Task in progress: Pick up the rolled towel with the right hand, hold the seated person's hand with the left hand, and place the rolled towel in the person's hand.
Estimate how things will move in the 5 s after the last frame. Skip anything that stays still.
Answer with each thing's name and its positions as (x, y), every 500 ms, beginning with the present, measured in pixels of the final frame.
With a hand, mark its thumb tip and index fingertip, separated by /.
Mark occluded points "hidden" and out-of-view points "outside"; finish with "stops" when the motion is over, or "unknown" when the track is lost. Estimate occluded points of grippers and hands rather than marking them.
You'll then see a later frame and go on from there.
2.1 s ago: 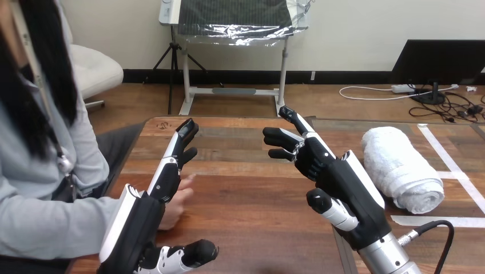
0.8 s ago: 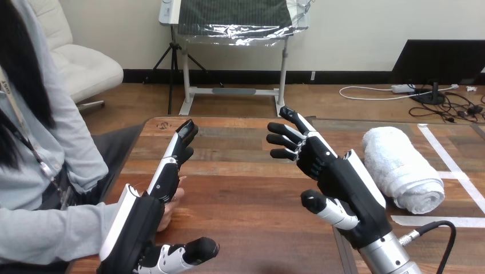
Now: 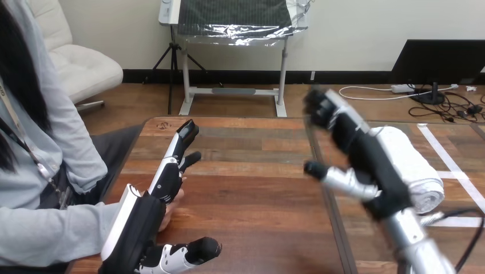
left robot hand: (219, 247)/(192, 122) (220, 247)/(193, 122) (220, 247)/(193, 121) (220, 247)/(193, 121) (220, 247)/(193, 122) (220, 248)/(192, 123) (219, 250)/(190, 127) (216, 255)/(187, 126) (212, 262)/(183, 123) (205, 272)/(177, 128) (199, 273)/(172, 128)
right robot hand: (306, 167)/(312, 90) (316, 135)/(337, 67) (333, 100)/(376, 40) (342, 90)/(389, 36) (350, 80)/(402, 33) (357, 83)/(411, 42) (360, 104)/(417, 71) (365, 122)/(423, 95) (371, 136)/(428, 115) (374, 149)/(426, 133) (374, 161)/(423, 151)

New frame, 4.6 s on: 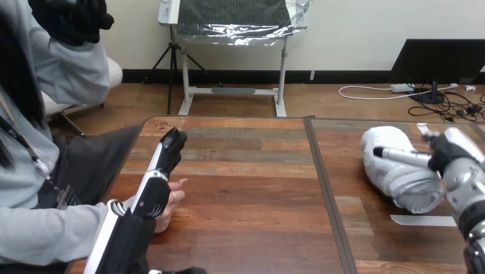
rolled white towel: (401, 170) (395, 172) (390, 175) (389, 175) (387, 176) (384, 174) (381, 172) (379, 171) (378, 170) (373, 168) (357, 161)
left robot hand: (203, 273)/(176, 129) (198, 273)/(171, 128) (193, 273)/(166, 127) (189, 273)/(161, 126) (188, 273)/(159, 127) (190, 273)/(161, 130) (191, 273)/(162, 132) (195, 273)/(167, 135) (202, 273)/(178, 137) (211, 273)/(178, 138) (215, 272)/(178, 143)
right robot hand: (374, 151)/(425, 136) (374, 164)/(423, 154) (374, 174)/(421, 169) (372, 177)/(418, 170) (368, 184)/(415, 167) (368, 187)/(411, 165) (368, 189)/(407, 162) (368, 191)/(404, 160) (367, 190)/(404, 160) (363, 189)/(399, 159) (347, 184)/(381, 153)
human hand on the left: outside outside outside outside outside outside outside (54, 185)/(60, 206) (77, 206)/(86, 216) outside outside

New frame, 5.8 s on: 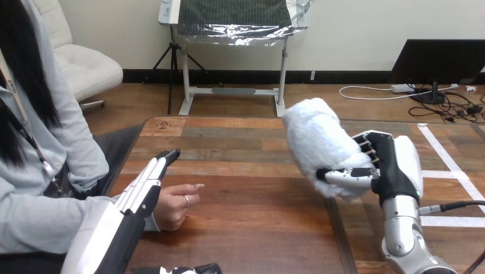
rolled white towel: (327, 148) (316, 141) (311, 135) (308, 132) (306, 129) (306, 123) (310, 119) (314, 114) (318, 110) (320, 106) (323, 104)
left robot hand: (219, 269)/(179, 151) (199, 272)/(176, 163) (173, 260)/(164, 159) (158, 241)/(161, 149) (142, 221)/(155, 137) (138, 219)/(152, 142) (141, 229)/(155, 160) (136, 240)/(153, 176) (133, 251)/(149, 190) (133, 256)/(146, 197) (134, 256)/(148, 197)
right robot hand: (317, 174)/(349, 141) (306, 168)/(339, 132) (300, 163)/(332, 127) (297, 161)/(329, 124) (296, 159)/(328, 121) (296, 156)/(330, 117) (299, 153)/(333, 113) (301, 150)/(338, 109) (304, 148)/(343, 106) (306, 147)/(346, 103) (308, 150)/(349, 103)
human hand on the right: (203, 185)/(199, 198) (205, 187)/(201, 198) (205, 188)/(201, 199) (205, 188)/(201, 199) (205, 188)/(200, 199) (207, 190)/(202, 201) (210, 193)/(204, 202) (213, 197)/(205, 205) (216, 201)/(207, 208) (219, 202)/(209, 209) (220, 201)/(210, 208)

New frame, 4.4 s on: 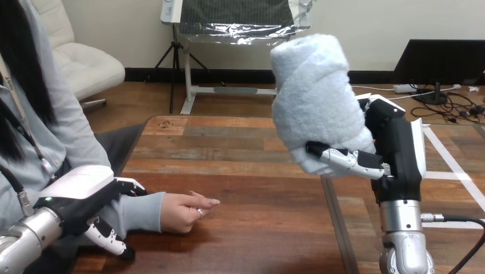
rolled white towel: (320, 106) (322, 104) (324, 107) (327, 111) (320, 120) (310, 133) (300, 147) (291, 160) (286, 165) (281, 170) (276, 176)
left robot hand: (133, 257)/(146, 197) (133, 256)/(147, 197) (136, 254)/(150, 196) (140, 253)/(153, 196) (146, 248)/(153, 199) (150, 245)/(153, 201) (152, 245)/(154, 202) (154, 243)/(156, 200) (162, 233)/(161, 189) (170, 222)/(169, 177) (178, 212)/(177, 165)
right robot hand: (306, 147)/(346, 104) (308, 149)/(349, 102) (310, 154)/(351, 105) (312, 159)/(354, 108) (307, 168)/(347, 116) (300, 178)/(336, 127) (291, 189)/(324, 139) (283, 199)/(313, 150) (279, 204)/(307, 155) (274, 207)/(302, 160) (269, 211)/(297, 165)
human hand on the right: (219, 202)/(209, 209) (220, 201)/(210, 208) (220, 201)/(211, 208) (221, 201)/(211, 209) (221, 202)/(213, 212) (221, 201)/(218, 217) (220, 200)/(224, 224) (220, 195)/(232, 227) (222, 179)/(241, 217) (225, 167)/(251, 197) (228, 155)/(260, 178)

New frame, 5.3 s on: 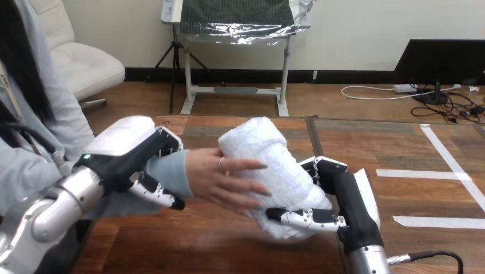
rolled white towel: (274, 179) (271, 172) (270, 164) (266, 156) (265, 155) (263, 155) (261, 152) (258, 149) (258, 149) (258, 151) (255, 155)
left robot hand: (183, 206)/(182, 157) (189, 199)/(187, 148) (195, 191)/(192, 137) (199, 188)/(197, 132) (200, 188)/(198, 132) (200, 188)/(198, 131) (200, 189)/(200, 129) (202, 192)/(205, 126) (206, 197)/(212, 122) (207, 203)/(212, 121) (206, 209)/(202, 121)
right robot hand: (266, 213)/(293, 167) (261, 209)/(291, 162) (255, 203)/(288, 157) (252, 196)/(285, 149) (250, 195)/(283, 148) (247, 194)/(281, 148) (246, 193)/(278, 145) (242, 199)/(276, 142) (237, 209)/(276, 143) (239, 211)/(276, 148) (247, 216)/(276, 152)
human hand on the right: (230, 148)/(266, 166) (232, 138)/(270, 150) (234, 126)/(272, 133) (231, 117)/(269, 126) (230, 114)/(263, 120) (229, 111)/(261, 111) (229, 109)/(262, 109) (231, 107)/(267, 114) (234, 108)/(272, 121) (235, 113)/(274, 127) (232, 122)/(273, 138)

